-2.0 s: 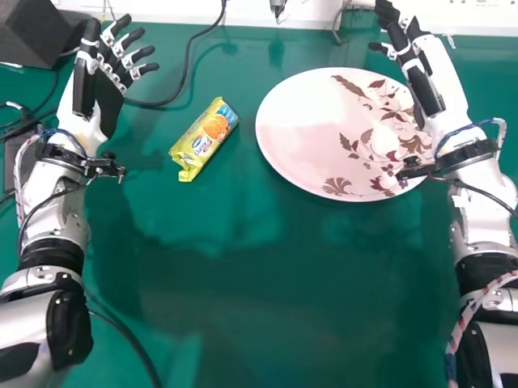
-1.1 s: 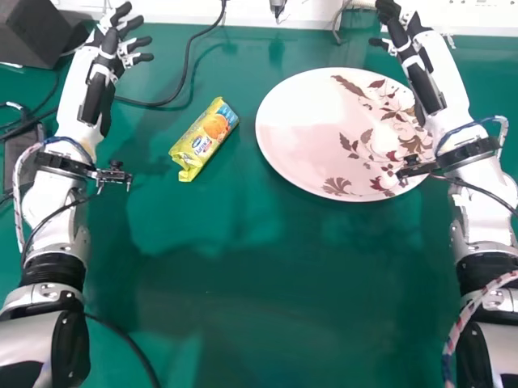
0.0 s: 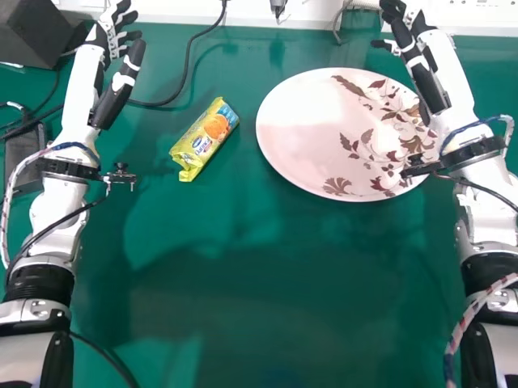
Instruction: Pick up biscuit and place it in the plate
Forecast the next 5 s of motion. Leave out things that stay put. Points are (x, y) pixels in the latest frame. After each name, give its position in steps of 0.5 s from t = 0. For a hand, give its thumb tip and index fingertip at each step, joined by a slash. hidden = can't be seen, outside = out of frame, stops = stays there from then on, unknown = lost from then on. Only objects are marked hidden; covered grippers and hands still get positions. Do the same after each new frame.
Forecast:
left robot hand: (140, 42)/(128, 2) (97, 27)/(125, 6) (79, 23)/(122, 6) (64, 15)/(116, 2) (62, 17)/(116, 2) (63, 17)/(116, 3) (71, 19)/(120, 7) stops

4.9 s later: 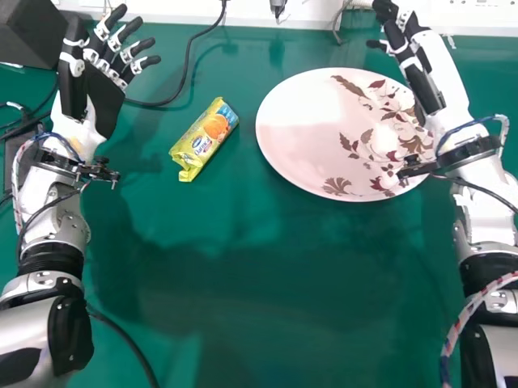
left robot hand: (75, 19)/(124, 7) (74, 18)/(122, 7) (73, 18)/(121, 7) (73, 18)/(121, 7) (73, 18)/(120, 6) (73, 19)/(120, 8) (74, 19)/(121, 9) (74, 15)/(121, 5) (75, 10)/(121, 1) (94, 10)/(123, 0) (124, 14)/(128, 0)

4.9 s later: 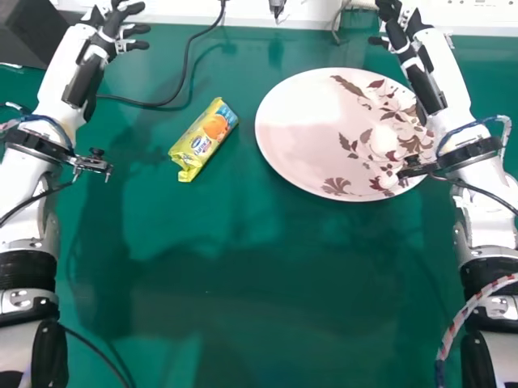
left robot hand: (119, 13)/(126, 0) (143, 20)/(137, 0) (166, 27)/(147, 0) (184, 36)/(153, 1) (199, 49)/(166, 6) (213, 63)/(179, 11) (222, 77)/(183, 16) (216, 82)/(178, 26) (210, 93)/(176, 44) (214, 102)/(181, 57) (217, 111)/(185, 69)
right robot hand: (391, 23)/(378, 2) (392, 24)/(379, 3) (393, 24)/(382, 4) (395, 22)/(386, 5) (394, 21)/(387, 5) (393, 22)/(388, 6) (388, 27)/(389, 5) (386, 29)/(391, 5) (384, 30)/(392, 5) (384, 28)/(394, 5) (384, 26)/(396, 4)

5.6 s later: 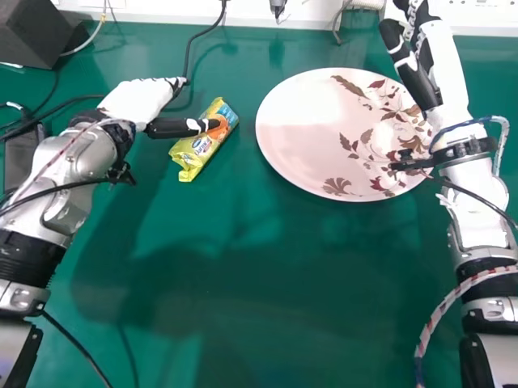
yellow biscuit packet: (204, 138) (204, 138) (204, 138) (205, 138) (207, 135) (208, 133) (208, 132) (206, 129) (200, 124) stops
left robot hand: (219, 123)/(188, 82) (216, 133)/(185, 95) (218, 139)/(188, 100) (226, 150)/(196, 112) (231, 149)/(199, 111) (231, 150)/(199, 110) (228, 153)/(197, 112) (224, 154)/(193, 112) (215, 143)/(187, 105) (208, 129)/(183, 108) (210, 130)/(184, 108)
right robot hand: (384, 23)/(398, 2) (384, 18)/(400, 0) (384, 16)/(401, 0) (383, 16)/(401, 0) (382, 14)/(402, 0) (384, 12)/(406, 0) (387, 11)/(412, 0) (389, 7)/(417, 0) (397, 8)/(421, 0) (414, 0)/(431, 0) (430, 0)/(446, 0)

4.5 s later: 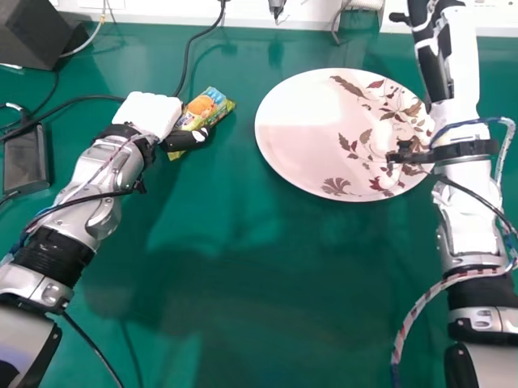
yellow biscuit packet: (197, 120) (198, 121) (200, 118) (202, 113) (204, 102) (205, 95) (206, 93) (206, 93) (232, 80) (257, 66) (276, 61)
left robot hand: (208, 129)/(183, 108) (210, 130)/(184, 108) (212, 127)/(185, 105) (214, 122)/(186, 101) (215, 112)/(186, 90) (215, 104)/(186, 81) (215, 103)/(186, 80) (215, 103)/(187, 80) (241, 92)/(213, 64) (266, 80)/(239, 48) (285, 75)/(258, 41)
right robot hand: (414, 0)/(431, 0) (430, 0)/(446, 0) (436, 0)/(451, 0) (434, 0)/(450, 0) (433, 0)/(448, 0) (433, 0)/(448, 0) (434, 0)/(448, 0) (434, 0)/(448, 0) (437, 0)/(451, 0) stops

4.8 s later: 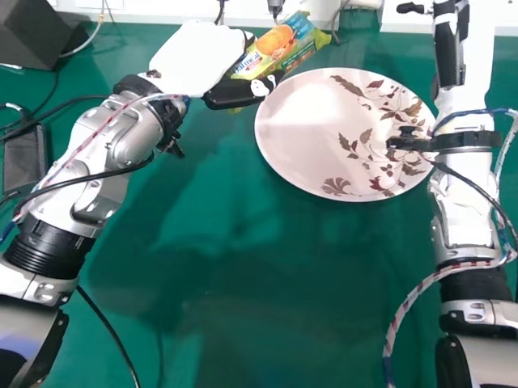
yellow biscuit packet: (272, 58) (281, 64) (291, 70) (299, 74) (305, 75) (307, 81) (308, 86) (307, 94) (305, 103) (305, 109) (306, 115)
left robot hand: (282, 73)/(254, 39) (290, 79)/(264, 45) (299, 85)/(274, 51) (307, 88)/(283, 54) (315, 89)/(292, 56) (316, 94)/(296, 61) (316, 100)/(300, 66) (315, 107)/(299, 75) (314, 115)/(298, 85) (315, 121)/(300, 92) (315, 128)/(301, 99)
right robot hand: (442, 0)/(456, 0) (439, 0)/(452, 0) (435, 0)/(449, 0) (432, 0)/(446, 0) (430, 0)/(444, 0) (425, 0)/(439, 0) (421, 0)/(435, 0) (417, 0)/(431, 0) (412, 0)/(424, 0) (409, 0)/(410, 0) (408, 0)/(394, 0)

